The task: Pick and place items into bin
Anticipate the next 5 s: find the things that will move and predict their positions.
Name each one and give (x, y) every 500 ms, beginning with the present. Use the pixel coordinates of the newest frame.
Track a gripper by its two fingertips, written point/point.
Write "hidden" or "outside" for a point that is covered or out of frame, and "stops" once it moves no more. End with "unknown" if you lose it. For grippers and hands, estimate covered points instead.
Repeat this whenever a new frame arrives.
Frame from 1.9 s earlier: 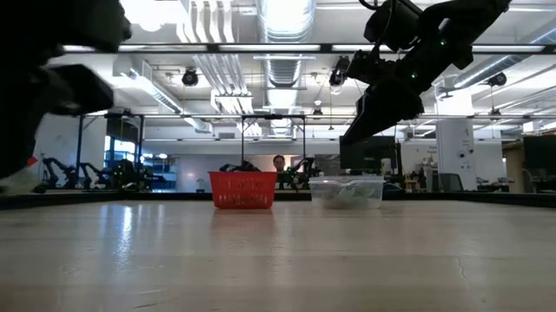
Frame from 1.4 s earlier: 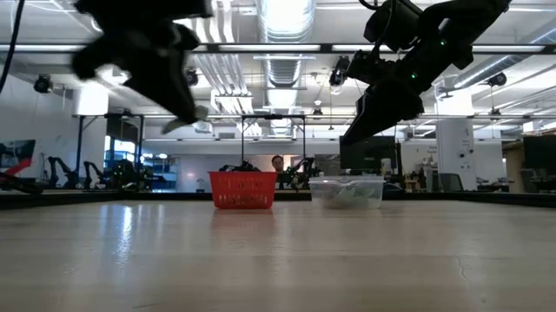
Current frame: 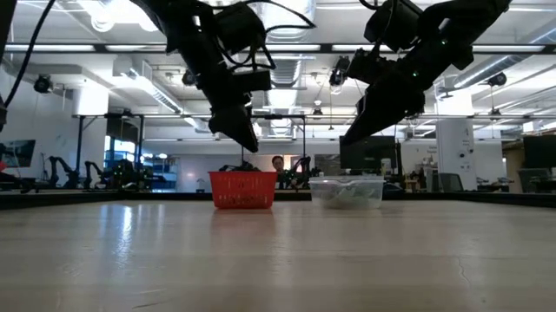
small grey-green packet: hidden hidden hidden hidden hidden hidden hidden hidden (483, 131) (406, 110) (350, 128)
robot's left gripper: (252, 144)/(251, 148) (243, 96)/(242, 98) (232, 81)/(230, 82) (225, 61)/(223, 61) (225, 53)/(223, 52) (224, 55)/(221, 55) stops
robot's right gripper: (345, 144)/(343, 145) (378, 116)/(363, 122) outside/(404, 12) outside/(516, 124) outside outside outside outside outside/(554, 213) (403, 100)/(397, 97) (352, 131)/(350, 129)

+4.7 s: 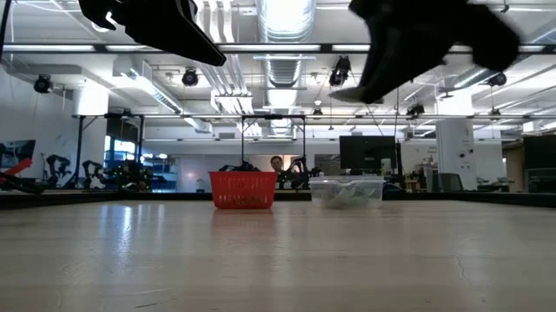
small grey-green packet: (354, 95) (347, 150) (346, 171) (347, 185) (347, 191) stops
robot's left gripper: (222, 58)/(219, 57) (221, 59)/(218, 59) (217, 65)/(214, 66) (223, 54)/(220, 53) (231, 7)/(231, 7) (203, 18)/(203, 15) (170, 47)/(169, 44) (151, 62)/(149, 59) (145, 74)/(143, 70) (144, 84)/(141, 81) (144, 87)/(141, 85)
robot's right gripper: (368, 100)/(365, 98) (356, 150)/(355, 148) (350, 179)/(350, 177) (346, 150)/(346, 144) (356, 50)/(354, 54) (395, 44)/(391, 50) (416, 57)/(411, 63) (436, 54)/(429, 60) (447, 52)/(436, 60) (445, 61)/(435, 68) (446, 80)/(437, 84)

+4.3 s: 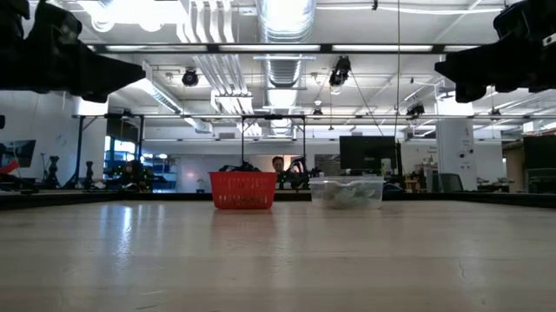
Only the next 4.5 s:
robot's left gripper: (144, 79)/(142, 76) (144, 86)/(141, 84) (144, 89)/(141, 87) stops
robot's right gripper: (445, 59)/(435, 66) (446, 76)/(436, 82) (446, 81)/(436, 85) stops

